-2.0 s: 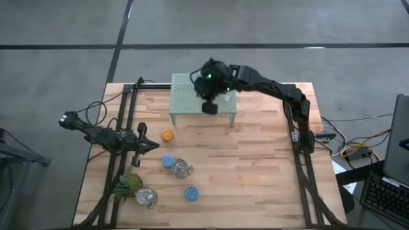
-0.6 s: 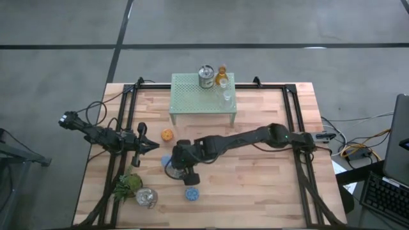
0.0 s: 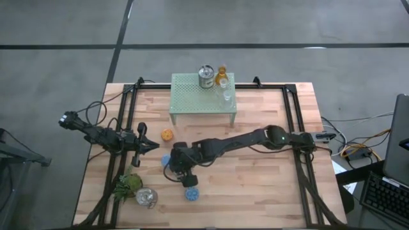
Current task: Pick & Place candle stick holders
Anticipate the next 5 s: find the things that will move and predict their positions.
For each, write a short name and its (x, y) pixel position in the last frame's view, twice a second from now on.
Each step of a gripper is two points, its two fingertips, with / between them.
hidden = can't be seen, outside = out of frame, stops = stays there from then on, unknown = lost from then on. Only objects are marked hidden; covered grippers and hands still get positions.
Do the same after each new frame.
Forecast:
silver metal candle holder with handle: (181, 169) (181, 169) (181, 169) (181, 169) (181, 169) (181, 168) (179, 163) (180, 143) (188, 115) (194, 107) (200, 99)
robot's right gripper: (177, 179)/(173, 162) (178, 177)/(174, 160) (179, 179)/(175, 162) (179, 179)/(175, 163) (178, 178)/(175, 164) (178, 178)/(175, 163) (177, 175)/(174, 160) (178, 155)/(176, 139) (185, 119)/(187, 105) (192, 101)/(197, 89) (194, 105)/(199, 92)

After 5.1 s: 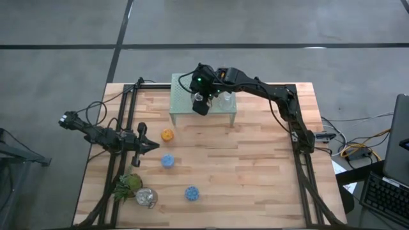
silver metal candle holder with handle: (201, 98) (202, 99) (205, 100) (209, 100) (208, 98) stops
robot's right gripper: (194, 105)/(199, 92) (195, 106)/(199, 93) (197, 102)/(201, 89) (201, 104)/(206, 91) (200, 99)/(206, 86) (200, 96)/(206, 84) (199, 95)/(207, 82) (197, 93)/(205, 79) (196, 93)/(202, 79) (205, 99)/(206, 96) (208, 102)/(208, 102)

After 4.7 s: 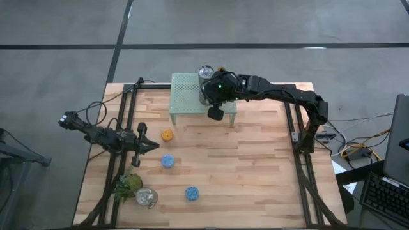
silver metal candle holder with handle: (208, 96) (208, 96) (208, 95) (208, 93) (208, 91) (208, 89) stops
robot's right gripper: (205, 100)/(205, 99) (210, 101)/(210, 101) (209, 100)/(209, 99) (208, 96)/(208, 96) (207, 95)/(207, 95) (206, 95)/(206, 94) (205, 93)/(205, 93) (204, 94)/(204, 94) (192, 122)/(192, 122) (191, 150)/(191, 150) (222, 155)/(222, 155)

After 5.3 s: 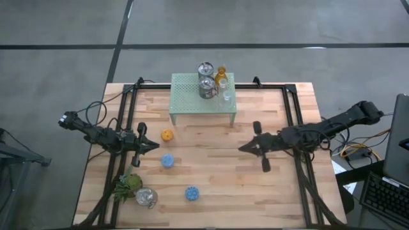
robot's left gripper: (159, 145)/(159, 146) (159, 145)/(159, 146) (155, 137)/(155, 138) (151, 135)/(151, 136) (162, 137)/(161, 144) (155, 165)/(156, 182) (144, 190)/(147, 207) (145, 189)/(148, 206) (145, 187)/(147, 204) (145, 186)/(146, 203) (148, 188)/(150, 205)
robot's right gripper: (238, 150)/(238, 150) (252, 148)/(252, 148) (255, 147)/(255, 147) (254, 141)/(254, 141) (254, 136)/(254, 136) stops

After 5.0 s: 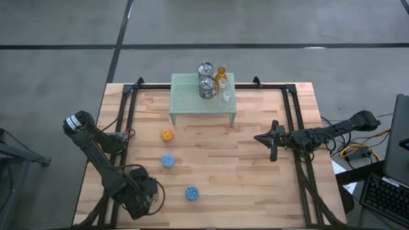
silver metal candle holder with handle: (146, 197) (146, 197) (147, 198) (148, 198) (149, 199) (150, 200) (150, 200) (149, 199) (152, 194) (161, 182) (177, 147)
robot's left gripper: (148, 188)/(150, 205) (147, 185)/(148, 202) (145, 184)/(149, 200) (145, 187)/(150, 204) (146, 192)/(148, 211) (149, 193)/(151, 212) (151, 194)/(153, 212) (149, 194)/(151, 211) (152, 192)/(154, 208) (161, 177)/(163, 194) (175, 137)/(177, 153)

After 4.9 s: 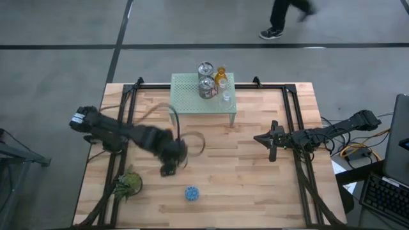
silver metal candle holder with handle: (175, 157) (183, 105) (184, 100) (185, 95) (182, 92) (178, 89) stops
robot's left gripper: (173, 148)/(175, 164) (177, 96)/(182, 110) (177, 86)/(185, 98) (180, 86)/(187, 99) (180, 83)/(187, 97) (171, 68)/(180, 83) (154, 68)/(165, 83) (142, 75)/(150, 86) (150, 80)/(150, 80) (163, 87)/(163, 87) (172, 88)/(172, 88)

